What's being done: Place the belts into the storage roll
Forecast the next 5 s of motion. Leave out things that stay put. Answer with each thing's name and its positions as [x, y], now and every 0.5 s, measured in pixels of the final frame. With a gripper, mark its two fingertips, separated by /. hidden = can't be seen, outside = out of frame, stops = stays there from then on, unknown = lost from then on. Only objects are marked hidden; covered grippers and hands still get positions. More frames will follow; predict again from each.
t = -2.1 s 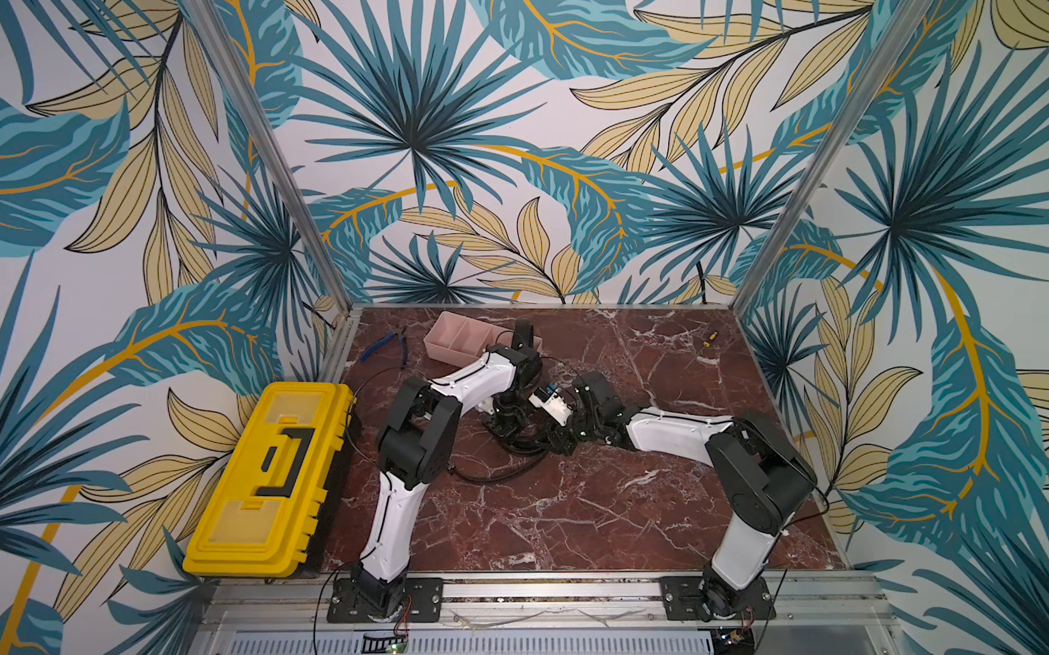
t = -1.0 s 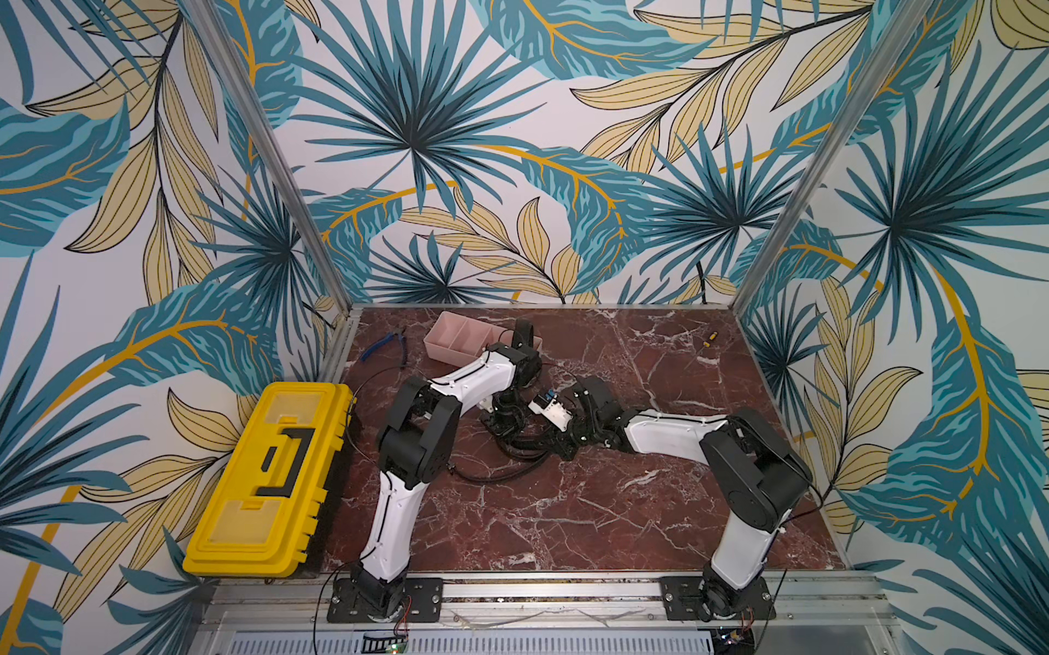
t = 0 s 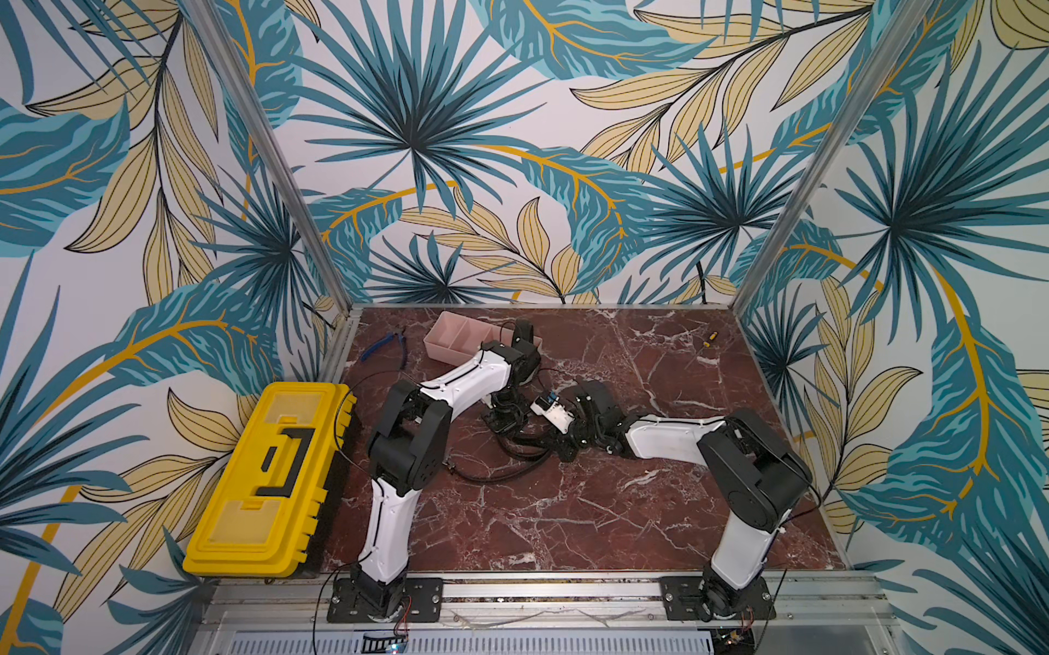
dark leather belt with buckle: [508, 450] [509, 448] [514, 443] [516, 442] [519, 442] [518, 450] [515, 463] [512, 476] [515, 473] [520, 468] [536, 465]
robot's left gripper: [510, 440]/[514, 436] [497, 432]/[503, 427] [478, 466]/[483, 459] [479, 490]/[490, 467] [485, 488]/[493, 468] [495, 470]/[496, 470] [452, 437]/[453, 436] [445, 425]/[446, 425] [480, 411]/[481, 411] [527, 404]/[528, 404] [573, 397]/[573, 397]
robot's right gripper: [538, 441]/[539, 440] [541, 437]/[541, 437] [543, 436]/[543, 435] [546, 435]/[547, 434] [547, 436]/[548, 435] [546, 440]/[546, 439] [542, 470]/[542, 469] [545, 502]/[545, 501] [534, 514]/[534, 513] [519, 533]/[519, 532] [507, 530]/[507, 529]

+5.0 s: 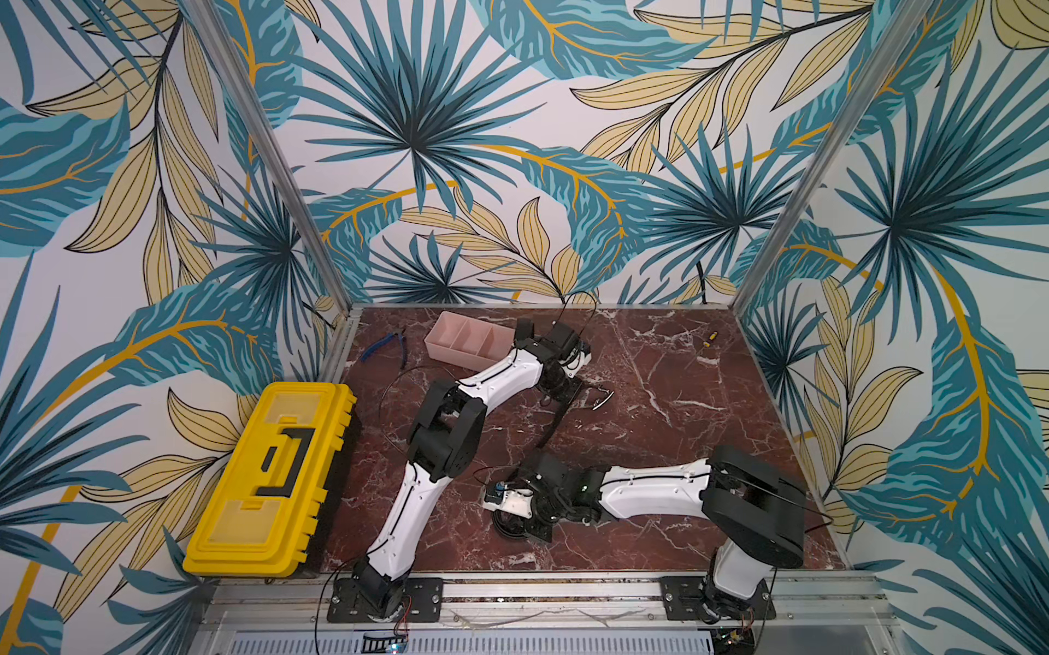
dark leather belt with buckle: [536, 465] [540, 467] [541, 477] [535, 486] stops
robot's left gripper: [573, 397]/[573, 397] [586, 396]/[586, 397] [610, 445]/[613, 448] [595, 398]/[619, 419] [449, 346]/[489, 341] [434, 451]/[473, 438] [467, 474]/[498, 465] [481, 483]/[501, 477] [474, 480]/[499, 472] [476, 481]/[497, 476] [480, 492]/[504, 486]
robot's right gripper: [507, 530]/[507, 529] [494, 516]/[494, 515] [490, 513]/[490, 512] [490, 512]/[490, 511] [490, 512]/[490, 511] [490, 512]/[490, 511] [492, 512]/[492, 510] [495, 512]/[495, 511] [497, 513]/[497, 512] stops

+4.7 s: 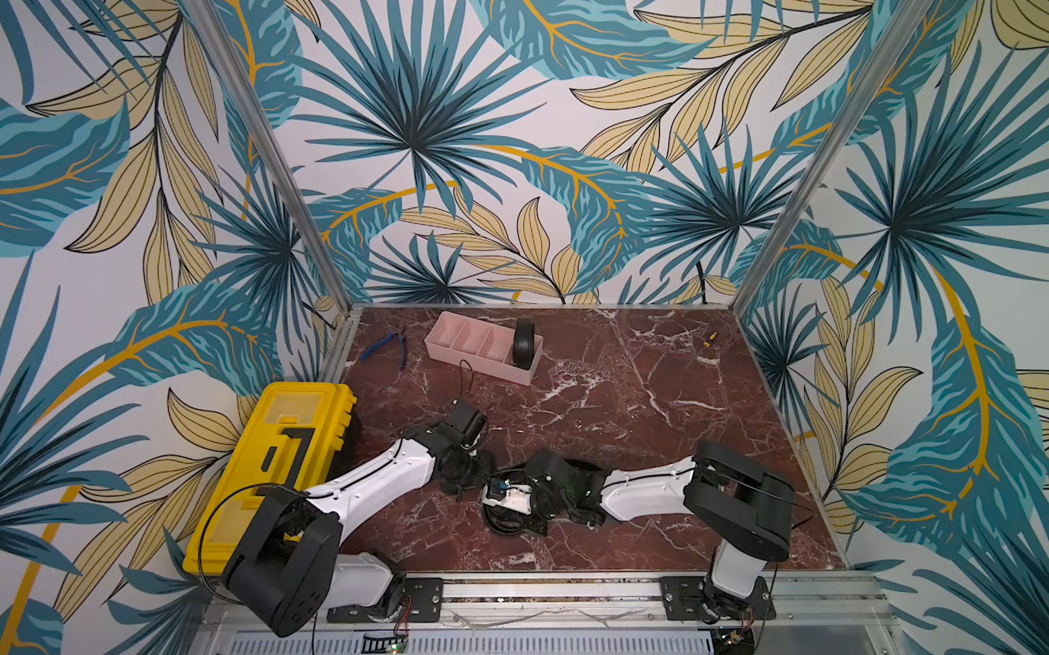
dark leather belt with buckle: [534, 493] [536, 493] [536, 489] [536, 488] [537, 485] [538, 483] [538, 478] [539, 470] [541, 462] [542, 455] [544, 449]
robot's left gripper: [474, 488]/[500, 482] [475, 497]/[499, 490] [477, 502]/[502, 494] [487, 493]/[511, 486] [498, 482]/[514, 480] [504, 485]/[508, 484] [505, 483]/[509, 483] [501, 472]/[505, 473] [499, 465]/[504, 465] [505, 463]/[509, 461] [519, 463]/[522, 460]
robot's right gripper: [500, 517]/[500, 516] [504, 515]/[504, 514] [509, 504]/[509, 503] [510, 504]/[510, 503] [515, 504]/[515, 503] [514, 504]/[515, 500] [520, 487]/[530, 467] [553, 444]/[571, 428] [577, 458]/[592, 448] [594, 458]/[599, 455] [589, 468]/[594, 466]

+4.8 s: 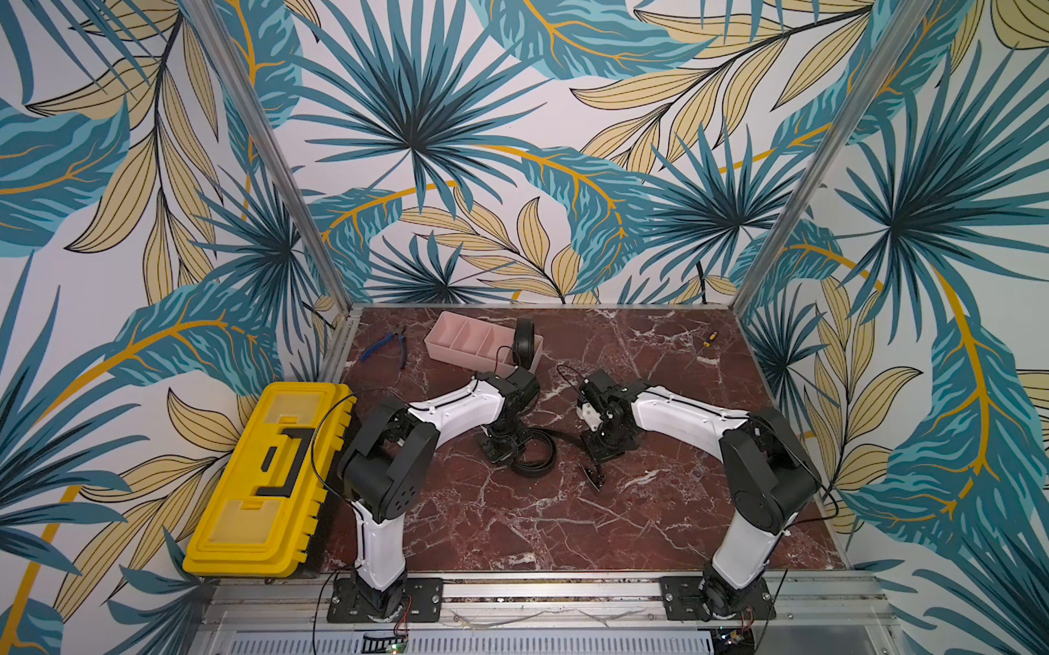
dark leather belt with buckle: [543, 450] [547, 448] [551, 446] [554, 447] [554, 447] [554, 447] [556, 448] [559, 447] [558, 436] [555, 420] [549, 421]
robot's left gripper: [511, 465]/[515, 463] [533, 460]/[536, 457] [536, 461]/[538, 458] [535, 461]/[538, 458] [535, 462]/[538, 459] [535, 462]/[538, 459] [538, 462]/[541, 459] [536, 466]/[548, 455] [505, 448]/[539, 420] [511, 393]/[548, 386] [518, 386]/[550, 387]
robot's right gripper: [593, 460]/[597, 459] [572, 481]/[578, 480] [559, 482]/[573, 480] [571, 442]/[589, 442] [564, 434]/[582, 432] [563, 438]/[576, 435] [569, 442]/[578, 442] [573, 442]/[577, 442] [583, 442]/[587, 442] [565, 400]/[568, 398] [552, 404]/[555, 402]

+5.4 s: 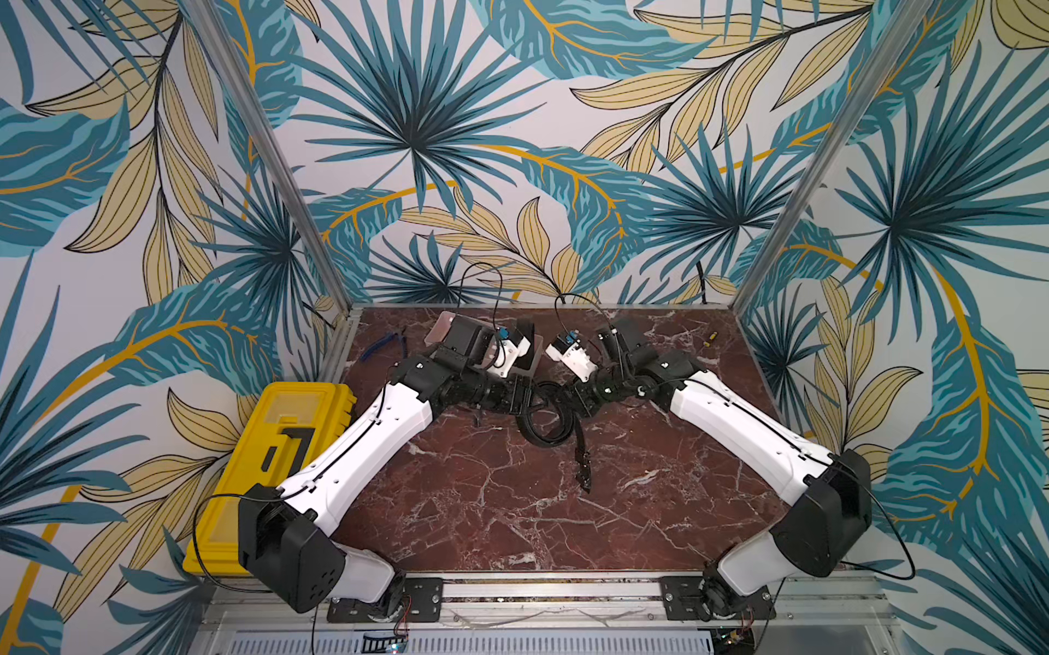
dark leather belt with buckle: [551, 419] [549, 419] [534, 408] [515, 400] [493, 388] [465, 362] [438, 335] [422, 313] [423, 305] [426, 306] [432, 313]
robot's left gripper: [526, 402]/[547, 403] [535, 407]/[545, 406] [527, 397]/[538, 397] [505, 384]/[518, 384] [485, 389]/[499, 390] [438, 353]/[453, 355] [416, 317]/[430, 318] [412, 300]/[426, 301] [413, 286]/[427, 286] [416, 277]/[430, 278] [425, 285]/[438, 287]
robot's right gripper: [552, 400]/[555, 398] [552, 397]/[555, 394] [541, 388]/[544, 386] [516, 374]/[520, 372] [529, 383]/[555, 380] [559, 376]/[588, 375] [562, 369]/[591, 372] [565, 376]/[594, 379] stops

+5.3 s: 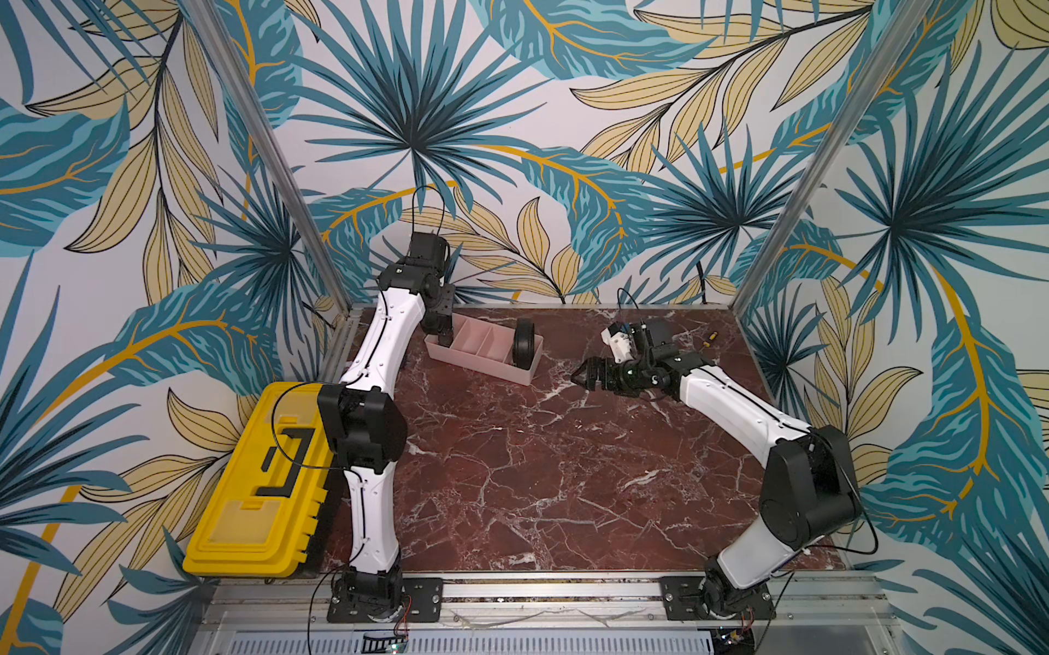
robot's left gripper: [427, 302]/[440, 304] [433, 310]/[445, 312] [435, 316]/[446, 318] [434, 321]/[446, 321] [439, 323]/[450, 324] [438, 324]/[448, 326] [424, 327]/[447, 331] [409, 318]/[447, 323] [365, 352]/[411, 346] [389, 399]/[428, 396] [388, 390]/[428, 387]
robot's right gripper: [573, 379]/[602, 383] [574, 381]/[603, 385] [575, 384]/[604, 389] [576, 395]/[605, 400] [575, 397]/[603, 402] [572, 380]/[601, 389] [572, 380]/[601, 391] [577, 382]/[606, 391] [637, 362]/[678, 364] [682, 391]/[725, 399] [673, 389]/[714, 394]

